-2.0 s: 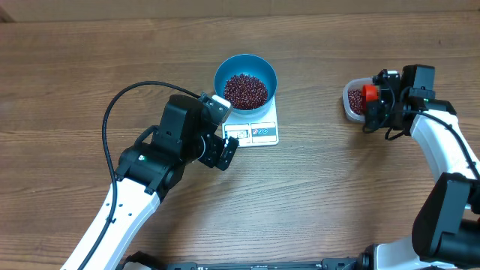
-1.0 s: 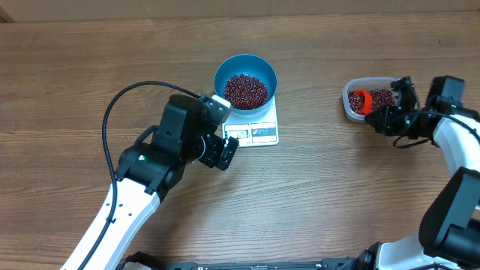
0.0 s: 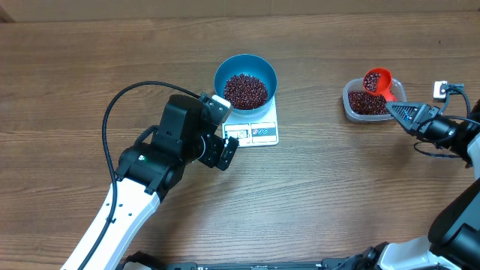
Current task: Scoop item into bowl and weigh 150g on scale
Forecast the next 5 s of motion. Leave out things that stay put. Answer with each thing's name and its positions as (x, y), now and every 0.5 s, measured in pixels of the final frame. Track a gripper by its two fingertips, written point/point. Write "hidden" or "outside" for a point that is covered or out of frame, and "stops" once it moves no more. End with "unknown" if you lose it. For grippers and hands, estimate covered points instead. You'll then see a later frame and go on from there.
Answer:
red scoop with blue handle tip: (380, 86) (320, 83) (299, 81) (278, 79) (264, 78) (260, 78) (257, 77) (257, 77) (257, 77) (257, 76) (259, 73)
robot's right gripper: (385, 105)/(385, 105) (331, 101)/(331, 101) (289, 94)/(289, 94) (285, 92)/(285, 92) (269, 98)/(269, 98) (271, 94)/(271, 94) (271, 93)/(271, 93) (271, 93)/(271, 93) (271, 93)/(271, 93) (272, 91)/(272, 91) (274, 88)/(274, 88)

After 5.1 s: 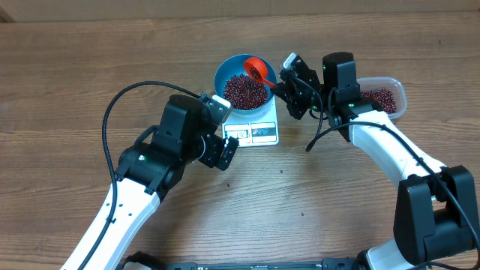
red scoop with blue handle tip: (259, 72) (259, 72) (259, 72) (261, 72) (263, 72) (263, 73) (262, 73) (263, 73) (266, 65) (309, 68) (377, 81)
robot's right gripper: (274, 88)/(274, 88) (274, 89)/(274, 88) (274, 89)/(274, 89) (275, 87)/(275, 87) (277, 89)/(277, 89) (275, 90)/(275, 90) (274, 91)/(274, 90) (275, 90)/(275, 90) (281, 83)/(281, 83) (307, 71)/(307, 71) (376, 99)/(376, 99)

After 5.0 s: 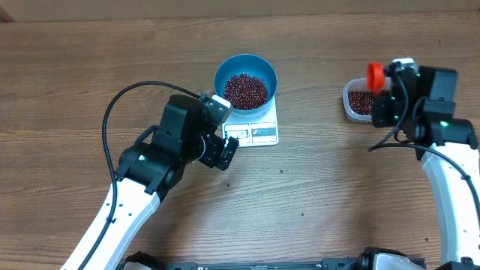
red scoop with blue handle tip: (377, 81) (375, 102) (368, 103) (378, 94) (331, 78) (279, 74) (269, 70) (268, 69) (290, 60) (330, 66) (366, 74)
robot's right gripper: (376, 99)/(376, 99) (374, 119)/(374, 119) (370, 116)/(370, 116) (379, 109)/(379, 109) (338, 96)/(338, 96) (286, 97)/(286, 96) (286, 86)/(286, 86) (284, 85)/(284, 85) (291, 82)/(291, 82) (364, 89)/(364, 89) (369, 93)/(369, 93)

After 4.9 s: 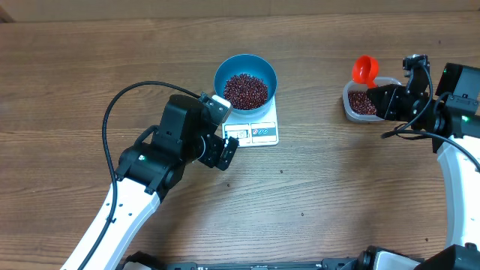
red scoop with blue handle tip: (366, 74) (366, 74) (368, 76) (375, 86) (383, 104) (378, 105) (373, 104) (371, 100) (371, 97) (368, 102) (369, 104)
robot's right gripper: (369, 93)/(369, 93) (369, 93)/(369, 93) (369, 94)/(369, 94) (387, 106)/(388, 106) (381, 118)/(381, 118) (379, 119)/(379, 119) (372, 117)/(372, 117) (373, 110)/(373, 110) (372, 113)/(372, 113) stops

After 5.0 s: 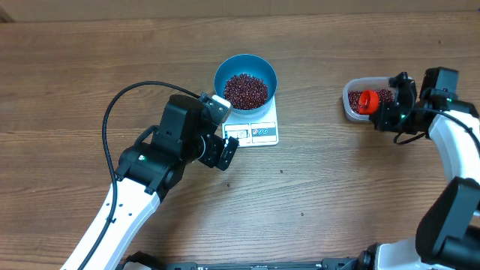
red scoop with blue handle tip: (369, 104) (365, 80) (316, 72) (281, 66) (270, 62) (272, 62) (273, 63) (272, 64) (268, 67) (269, 69) (303, 71)
robot's right gripper: (372, 116)/(372, 116) (373, 98)/(373, 98) (318, 90)/(318, 90) (279, 83)/(279, 83) (281, 82)/(282, 82) (283, 81)/(283, 81) (284, 83)/(284, 83) (286, 83)/(286, 83) (280, 86)/(280, 86) (276, 88)/(276, 88) (310, 89)/(310, 89)

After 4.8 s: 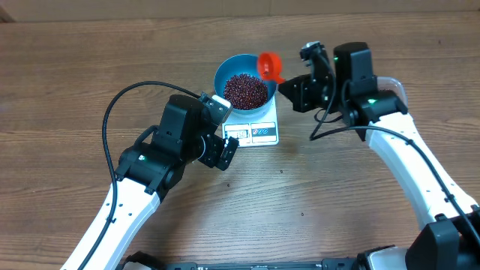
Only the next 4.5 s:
red scoop with blue handle tip: (271, 70) (351, 74) (391, 80) (385, 87) (367, 99) (361, 106) stops
robot's left gripper: (202, 122)/(236, 142) (202, 122)/(236, 142) (202, 122)/(236, 142) (202, 122)/(236, 142) (202, 122)/(236, 142) (202, 122)/(236, 142) (202, 122)/(236, 142) (202, 122)/(236, 142) (202, 124)/(236, 144) (220, 146)/(253, 149)
robot's right gripper: (283, 88)/(283, 88) (358, 92)/(358, 92) (398, 99)/(398, 99) (387, 102)/(387, 102) (360, 102)/(374, 110) (356, 107)/(388, 123) (366, 110)/(406, 117) stops

